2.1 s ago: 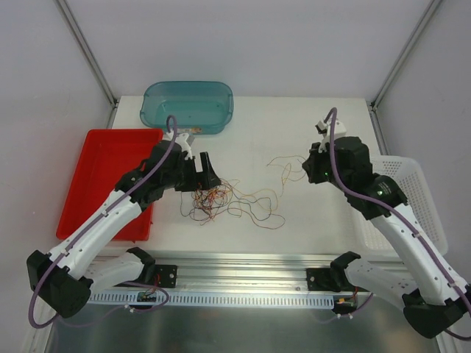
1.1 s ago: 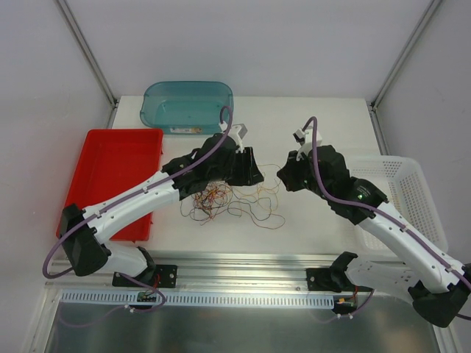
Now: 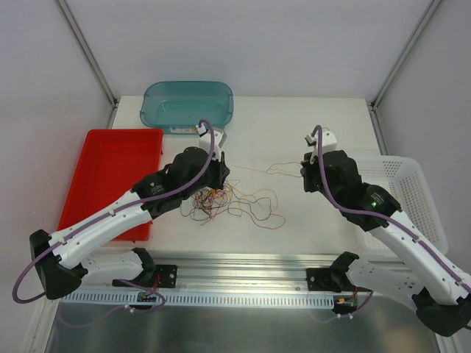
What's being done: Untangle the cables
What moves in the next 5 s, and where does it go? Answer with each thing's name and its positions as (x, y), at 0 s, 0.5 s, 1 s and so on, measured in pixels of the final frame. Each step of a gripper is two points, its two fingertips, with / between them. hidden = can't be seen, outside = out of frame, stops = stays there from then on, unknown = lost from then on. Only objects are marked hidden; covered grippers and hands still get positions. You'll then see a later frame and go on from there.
yellow cable: (275, 169) (312, 150) (356, 148) (375, 187) (378, 209) stops
yellow cable: (230, 193) (230, 193) (230, 193) (230, 193) (230, 193) (230, 193) (230, 193) (230, 193) (234, 185) (258, 168) (303, 159)
yellow cable: (242, 197) (242, 197) (242, 197) (242, 197) (242, 197) (242, 197) (242, 197) (242, 197) (242, 197) (244, 200) (247, 208)
robot's left gripper: (228, 170)/(229, 170) (209, 178)/(228, 187) (188, 186)/(214, 193) (180, 192)/(207, 195) (181, 196)/(208, 198) (188, 199)/(213, 198) (194, 204)/(215, 202) (194, 207)/(214, 206) (193, 209)/(214, 207) (193, 212)/(213, 210) (192, 211)/(209, 209)
robot's right gripper: (303, 169)/(303, 169) (335, 146)/(335, 146) (388, 148)/(388, 148) (405, 184)/(408, 185) (363, 169)/(387, 182) (272, 183)/(292, 179) (242, 178)/(259, 179) (233, 184)/(240, 184) (242, 179)/(242, 179) (291, 141)/(291, 141) (373, 126)/(373, 126)

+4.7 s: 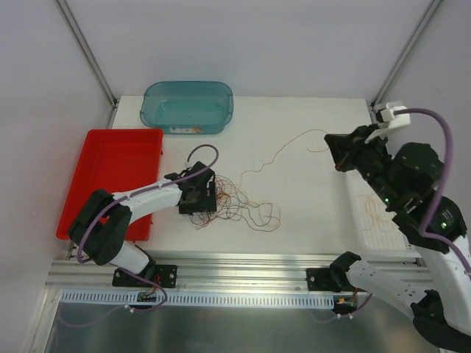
tangle of thin cables: (224, 204) (229, 209) (222, 208) (214, 204) (214, 204) (214, 205) (213, 206) (211, 208) (210, 210) stops
yellow cable: (275, 160) (327, 159) (307, 169) (266, 198) (267, 203) (268, 202) (271, 199) (276, 189) (282, 185) (289, 188) (296, 190)
yellow cable: (245, 202) (249, 214) (240, 213) (233, 210) (233, 210) (233, 210) (234, 210) (236, 207) (245, 206) (261, 207) (278, 208)
red cable: (215, 206) (223, 203) (216, 202) (208, 199) (207, 200) (207, 201) (206, 203) (204, 206) (202, 213) (199, 223) (195, 233)
robot's left gripper: (193, 212)/(213, 211) (192, 208)/(208, 206) (192, 203)/(195, 203) (185, 197)/(186, 197) (185, 197)/(186, 197) (183, 201)/(184, 200) (183, 205)/(184, 204) (181, 207)/(182, 207) (182, 210)/(183, 209) (183, 210)/(184, 210) (200, 191)/(223, 194)
robot's right gripper: (327, 134)/(327, 134) (416, 124)/(416, 124) (378, 145)/(378, 145) (325, 198)/(340, 197) (280, 191)/(297, 185) (263, 194)/(274, 189) (258, 190)/(263, 188) (273, 189)/(273, 189) (325, 153)/(325, 153) (334, 151)/(334, 151) (307, 158)/(307, 158)

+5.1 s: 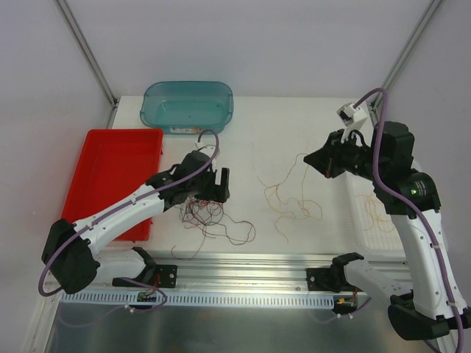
yellow cable: (297, 190) (290, 188) (287, 188) (287, 189) (288, 189) (288, 189) (298, 182) (316, 173) (342, 175) (375, 178) (369, 177)
yellow cable: (280, 208) (275, 205) (274, 208) (272, 207) (275, 206) (271, 203) (244, 193) (237, 193) (234, 186) stops
robot's left gripper: (206, 190)/(228, 194) (233, 186)/(253, 194) (248, 189)/(264, 198) (238, 191)/(256, 200) (255, 198)/(271, 203) (266, 199)/(267, 199) (217, 171)/(218, 171) (197, 179)/(198, 179) (201, 190)/(202, 190) (206, 189)/(207, 189) (211, 188)/(212, 188)
robot's right gripper: (306, 158)/(306, 158) (300, 156)/(300, 156) (294, 157)/(294, 157) (295, 159)/(295, 159) (295, 158)/(295, 158) (295, 163)/(295, 163) (324, 175)/(324, 175) (344, 159)/(344, 159) (380, 141)/(380, 141) (413, 123)/(413, 123) (414, 174)/(414, 174)

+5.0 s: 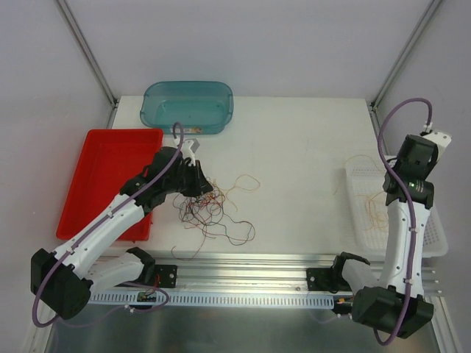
yellow cable: (368, 176) (374, 172) (378, 168) (378, 197) stops
yellow cable: (234, 189) (234, 189) (234, 189) (235, 189) (240, 190) (241, 192) (240, 193) (239, 197) (245, 200) (266, 186) (317, 172)
robot's left gripper: (211, 188)/(212, 188) (212, 187)/(212, 187) (211, 186)/(212, 186) (214, 184)/(215, 184) (229, 186)/(230, 186) (233, 188)/(233, 188) (233, 186)/(234, 187) (232, 185)/(233, 185) (221, 173)/(221, 173) (196, 171)/(197, 171) (190, 176)/(209, 174)
robot's right gripper: (414, 175)/(414, 175) (426, 130)/(426, 130) (444, 141)/(444, 141) (409, 163)/(430, 177) (300, 164)/(316, 162) (252, 190)/(262, 181) (235, 192)/(244, 182) (224, 200)/(231, 192) (235, 198)/(235, 198) (282, 171)/(282, 171) (321, 139)/(321, 139)

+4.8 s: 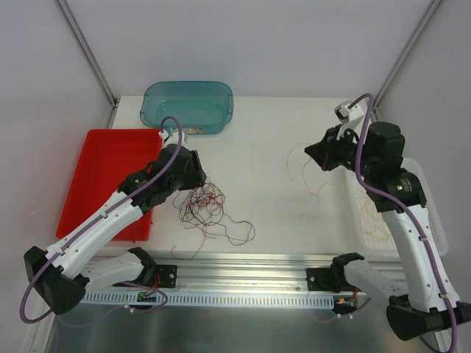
tangle of thin cables: (208, 214) (208, 214) (208, 214) (208, 214) (208, 214) (208, 214) (210, 212) (233, 207) (248, 203) stops
yellow cable: (307, 169) (337, 178) (367, 187) (375, 197) (376, 204) stops
red cable: (195, 235) (195, 235) (195, 235) (195, 235) (195, 235) (195, 235) (195, 235) (215, 219) (228, 208) stops
robot's left gripper: (193, 177)/(205, 175) (179, 173)/(207, 173) (168, 184)/(195, 191) (166, 183)/(193, 190) (169, 185)/(195, 193) (178, 192)/(203, 199) (200, 198)/(218, 202) (259, 180)/(272, 189) (227, 195)/(246, 205) (223, 208)/(239, 221) (232, 219)/(233, 220)
robot's right gripper: (307, 149)/(307, 149) (358, 130)/(358, 130) (418, 148)/(418, 148) (420, 186)/(420, 186) (388, 181)/(410, 202) (292, 172)/(316, 174) (258, 197)/(280, 191) (290, 189)/(316, 186) (283, 196)/(308, 192) (276, 201)/(300, 196) (268, 200)/(292, 195)

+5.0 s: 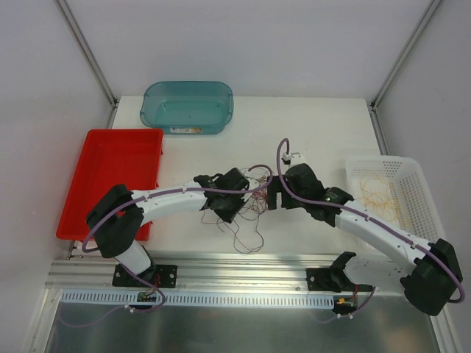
tangle of thin cables: (248, 203) (250, 202) (263, 194) (285, 188) (292, 188) (292, 190) (291, 191) (291, 191) (291, 191) (292, 192) (279, 196)
red cable: (230, 210) (231, 206) (228, 178) (214, 149) (140, 128) (135, 150) hidden hidden hidden hidden hidden
robot's left gripper: (232, 219)/(232, 220) (232, 215)/(232, 215) (214, 180)/(215, 180) (156, 120)/(158, 120) (84, 74)/(85, 74) (82, 77)/(84, 76) (94, 89)/(95, 89) (94, 122)/(95, 122) (94, 154)/(122, 143) (132, 164)/(160, 157) (172, 189)/(196, 188)
robot's right gripper: (267, 199)/(291, 195) (253, 196)/(274, 195) (281, 192)/(281, 192) (316, 188)/(316, 188) (317, 193)/(317, 193) (315, 195)/(315, 195) (300, 193)/(318, 197) (298, 197)/(321, 198) (296, 200)/(318, 201) (293, 195)/(313, 197) (245, 207)/(261, 201)

